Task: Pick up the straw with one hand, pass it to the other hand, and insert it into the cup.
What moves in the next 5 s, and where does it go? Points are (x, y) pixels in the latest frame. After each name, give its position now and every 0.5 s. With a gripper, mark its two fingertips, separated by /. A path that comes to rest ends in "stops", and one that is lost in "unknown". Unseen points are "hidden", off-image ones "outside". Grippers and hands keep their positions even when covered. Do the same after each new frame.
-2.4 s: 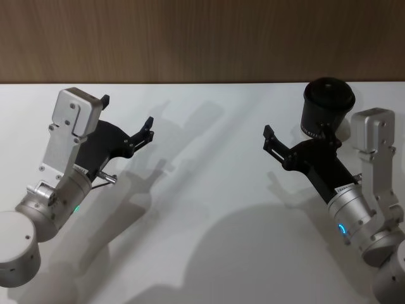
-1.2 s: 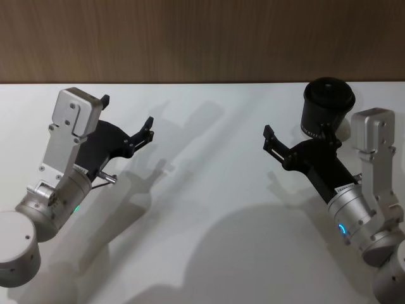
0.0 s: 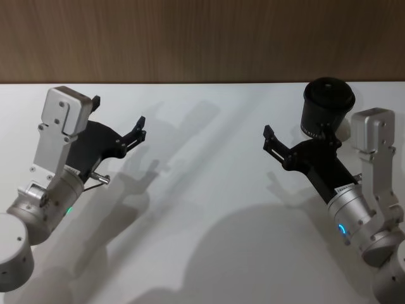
robot's left gripper: (98, 98)/(141, 119) (87, 112)/(130, 131) (65, 128)/(111, 145) (33, 141)/(83, 153) (11, 159)/(63, 166) (0, 177)/(52, 179) (2, 177)/(53, 177) (10, 172)/(58, 169) (1, 168)/(51, 166) outside/(49, 166) (5, 167)/(53, 167)

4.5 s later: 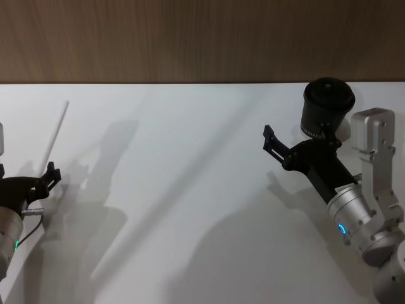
white straw: (52, 141) (52, 141) (52, 141) (52, 141) (52, 141) (53, 141) (54, 141) (53, 139) (61, 129) (80, 99) (115, 68)
robot's left gripper: outside/(49, 166) (5, 167)/(53, 167) (12, 167)/(59, 169) (20, 167)/(65, 167) (21, 168)/(64, 168) (31, 169)/(54, 169) (40, 170)/(43, 170) (41, 170)/(42, 170) (48, 160)/(49, 160) (62, 132)/(64, 133) (87, 104)/(89, 105)

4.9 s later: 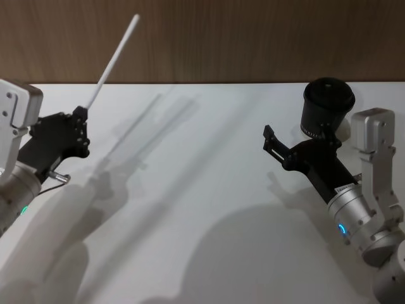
white straw: (107, 72) (145, 51) (175, 37) (187, 33) (190, 33) stops
robot's left gripper: (82, 109)/(83, 110) (111, 89)/(112, 90) (133, 78)/(134, 80) (143, 73)/(144, 75) (146, 72)/(147, 73) stops
robot's right gripper: (268, 128)/(310, 117) (268, 128)/(310, 117) (268, 128)/(310, 117) (268, 128)/(310, 117) (269, 122)/(311, 111) (268, 106)/(305, 101) (264, 87)/(294, 89) (255, 65)/(278, 75) (242, 49)/(262, 63) (230, 35)/(250, 51) (226, 20)/(247, 37)

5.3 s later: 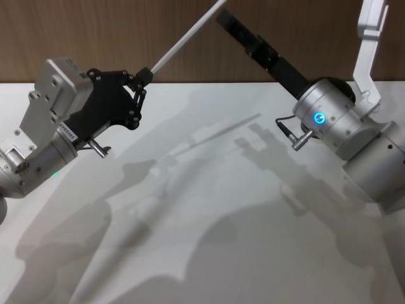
white straw: (192, 33) (192, 33) (192, 33) (192, 33) (192, 33) (192, 33) (193, 33) (196, 34) (202, 34) (224, 34) (263, 20)
robot's left gripper: (147, 71)/(149, 72) (147, 71)/(149, 72) (147, 71)/(149, 72) (147, 71)/(149, 72) (147, 71)/(149, 72) (147, 71)/(149, 72) (147, 71)/(149, 72) (146, 66)/(154, 75) (138, 55)/(165, 84) (132, 50)/(169, 90) (132, 50)/(169, 90)
robot's right gripper: (222, 14)/(243, 31) (213, 5)/(235, 22) outside/(228, 11) outside/(221, 5) outside/(216, 0) outside outside outside outside outside outside

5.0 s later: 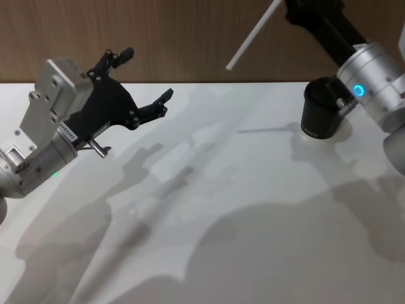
white straw: (263, 20) (298, 17) (327, 19) (341, 22) (348, 25) (355, 29) (351, 29) (348, 29) stops

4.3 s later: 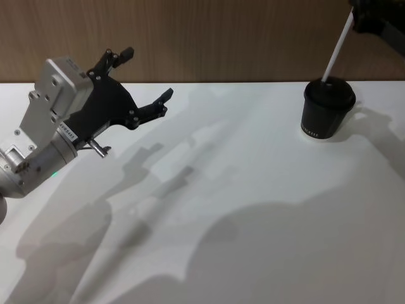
white straw: (347, 28) (347, 28) (348, 28) (350, 28) (349, 34) (344, 44) (338, 54) (332, 65) (329, 69) (330, 65) (330, 65)
robot's left gripper: (132, 50)/(169, 90) (132, 50)/(169, 90) (132, 50)/(169, 90) (132, 50)/(169, 90) (132, 50)/(169, 90) (132, 50)/(169, 90) (132, 50)/(169, 90) (132, 49)/(170, 90) (142, 46)/(179, 84) (150, 36)/(188, 69) (151, 32)/(189, 66)
robot's right gripper: outside outside outside outside outside (350, 6)/(357, 5) (339, 10)/(364, 4) (334, 13)/(372, 4) (348, 15)/(390, 4) (346, 23)/(390, 9) (326, 38)/(368, 23)

